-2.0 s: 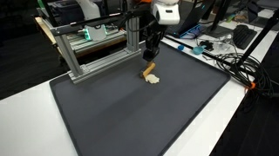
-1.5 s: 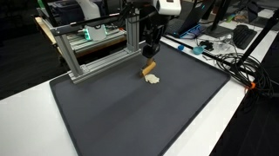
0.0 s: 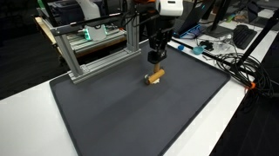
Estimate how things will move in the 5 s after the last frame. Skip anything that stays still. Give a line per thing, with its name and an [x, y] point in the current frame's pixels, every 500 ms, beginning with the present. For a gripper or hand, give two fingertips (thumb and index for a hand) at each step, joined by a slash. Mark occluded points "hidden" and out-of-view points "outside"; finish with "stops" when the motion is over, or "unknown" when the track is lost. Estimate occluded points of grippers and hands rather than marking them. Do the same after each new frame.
wooden dough roller: [155, 75] [151, 73] [147, 71] [143, 68] [149, 60] [153, 60] [157, 63] [160, 66] [159, 68] [157, 69] [154, 71]
gripper: [156, 56]/[162, 52] [155, 56]/[161, 53] [149, 58]/[154, 54] [148, 53]/[152, 49] [156, 34]/[156, 30] [168, 44]/[164, 38] [167, 48]/[163, 42] [170, 47]/[164, 43] [170, 46]/[163, 42] [168, 49]/[162, 45] [170, 47]/[163, 45]

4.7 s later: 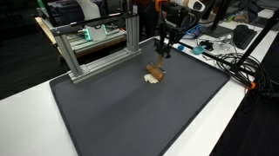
wooden dough roller: [156, 70] [153, 71] [150, 73] [148, 74] [155, 71] [161, 70] [165, 67] [162, 66] [157, 68] [154, 70] [153, 71]
gripper: [167, 50]/[161, 46] [169, 45]/[163, 42] [159, 51]/[153, 47] [160, 54]/[155, 51] [167, 51]/[161, 47] [172, 51]/[165, 47] [175, 50]/[168, 46] [174, 46]/[167, 42] [166, 51]/[160, 47] [168, 52]/[162, 47] [168, 54]/[162, 49]

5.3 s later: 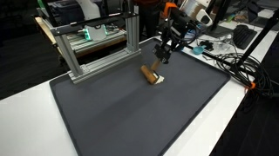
wooden dough roller: [150, 72] [148, 74] [157, 72] [167, 71] [162, 69] [155, 67] [157, 68] [161, 70] [165, 71] [166, 68] [166, 67]
gripper: [166, 56]/[161, 51] [163, 59]/[159, 53] [169, 47]/[164, 42] [178, 48]/[172, 45] [167, 37]/[162, 34] [162, 43]/[157, 40] [161, 52]/[157, 48] [165, 55]/[161, 50] [174, 53]/[168, 49] [178, 51]/[172, 47] [175, 44]/[170, 41]

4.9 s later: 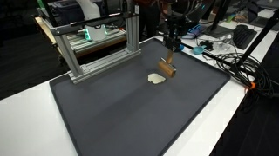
wooden dough roller: [167, 66] [156, 75] [152, 74] [147, 64] [148, 36] [143, 32] [139, 29] [131, 33] [125, 36] [126, 34] [122, 33]
human hand: outside outside outside outside [167, 16]/[168, 18] [171, 10]/[173, 12] stops
gripper: [177, 43]/[171, 40] [168, 55]/[164, 51] [164, 56]/[161, 52] [156, 42]/[155, 38] [149, 2]/[153, 2] outside outside [123, 11]/[130, 10] [119, 12]/[127, 11] [122, 7]/[130, 6] [114, 9]/[122, 9]

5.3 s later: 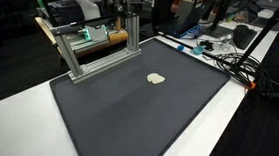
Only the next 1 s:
gripper: [113, 9]/[121, 8] [113, 6]/[125, 6] outside

